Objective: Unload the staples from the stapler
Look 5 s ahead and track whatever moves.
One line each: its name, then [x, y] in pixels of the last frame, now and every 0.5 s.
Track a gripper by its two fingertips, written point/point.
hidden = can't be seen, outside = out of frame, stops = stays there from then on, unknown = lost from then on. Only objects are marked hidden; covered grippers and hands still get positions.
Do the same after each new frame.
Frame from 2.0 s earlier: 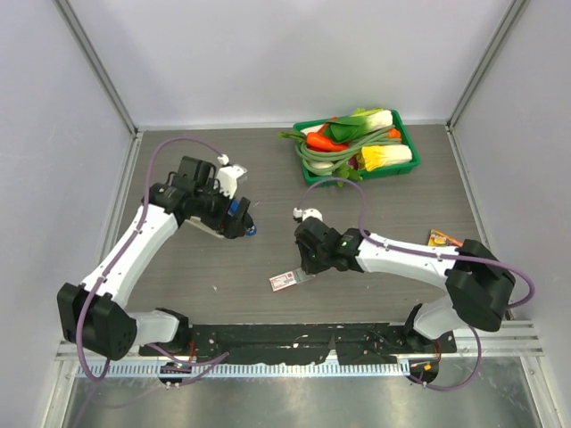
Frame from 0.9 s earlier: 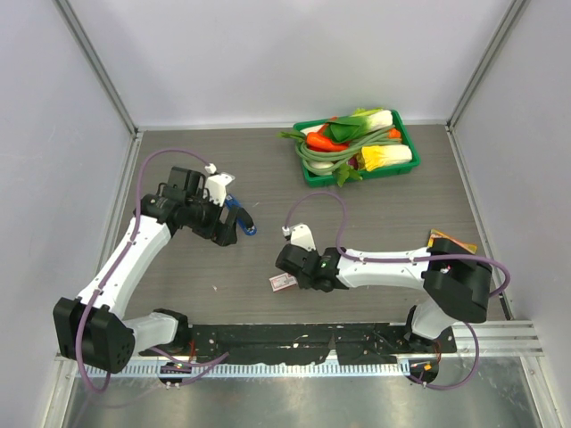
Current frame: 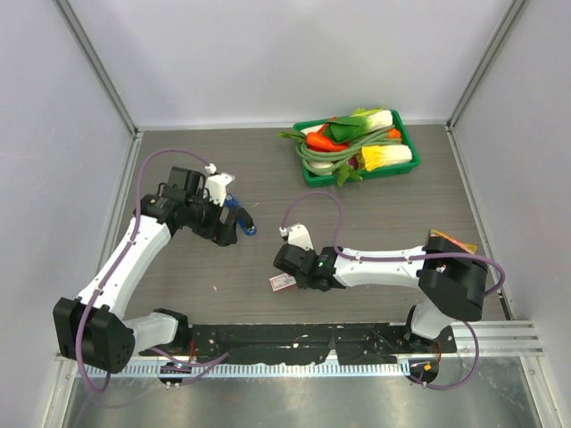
robot's left gripper: [214, 228]/[236, 240] [214, 228]/[236, 240] [214, 228]/[237, 240] [215, 228]/[237, 240] [218, 231]/[239, 242] [220, 238]/[240, 251] stops
robot's right gripper: [303, 277]/[306, 275] [301, 277]/[306, 275] [301, 277]/[307, 275] [306, 265]/[306, 265] [305, 267]/[305, 267] [307, 271]/[307, 271] [306, 273]/[306, 273] [303, 274]/[303, 274] [305, 272]/[305, 272] [301, 272]/[301, 272] [297, 273]/[297, 273]

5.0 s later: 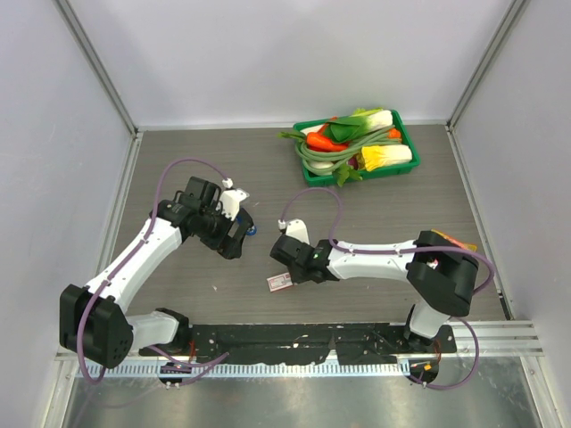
robot's right gripper: [297, 274]/[297, 274] [296, 273]/[296, 273] [303, 270]/[303, 270] [309, 272]/[309, 272] [309, 274]/[309, 274] [308, 273]/[308, 273] [318, 258]/[320, 258] [335, 254]/[346, 253] [340, 257]/[348, 256] [333, 260]/[336, 260] [307, 271]/[310, 270]

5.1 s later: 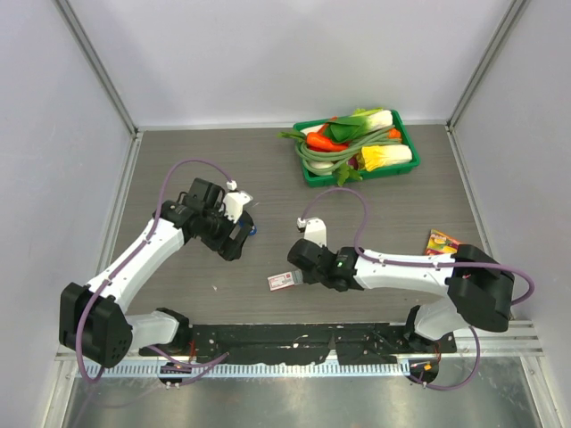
robot's left gripper: [220, 239]/[240, 255] [220, 239]/[240, 256] [220, 239]/[240, 256] [220, 239]/[239, 256] [219, 239]/[239, 256] [219, 239]/[239, 256] [219, 239]/[239, 256] [219, 239]/[239, 256] [219, 239]/[239, 256] [220, 239]/[239, 256] [237, 253]/[251, 273]
robot's right gripper: [305, 270]/[308, 270] [306, 272]/[309, 271] [306, 270]/[309, 269] [305, 272]/[308, 271] [305, 273]/[312, 271] [304, 258]/[308, 257] [307, 257]/[309, 256] [307, 263]/[308, 263] [307, 267]/[308, 267] [308, 262]/[311, 261] [318, 268]/[322, 268]

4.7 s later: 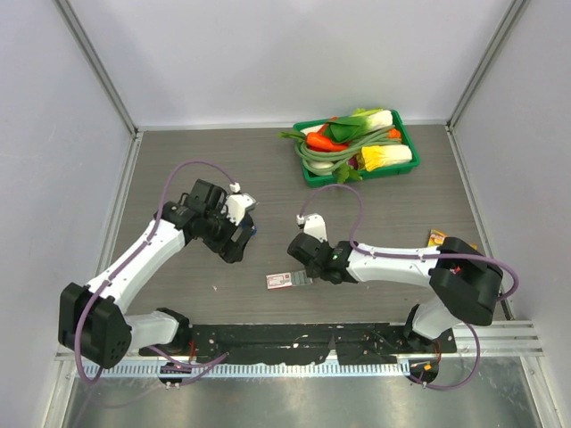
robot's left gripper: [223, 241]/[242, 258] [246, 262]/[257, 284] [248, 268]/[254, 283] [254, 266]/[258, 277] [259, 268]/[263, 279] [260, 268]/[265, 279] [265, 265]/[269, 276] stops
robot's right gripper: [311, 265]/[315, 264] [316, 272]/[320, 272] [311, 276]/[314, 277] [308, 278]/[311, 278] [306, 278]/[308, 278] [304, 278]/[306, 278] [295, 277]/[297, 278] [294, 277]/[296, 277] [298, 274]/[302, 275] [303, 278]/[304, 278] [298, 277]/[298, 277]

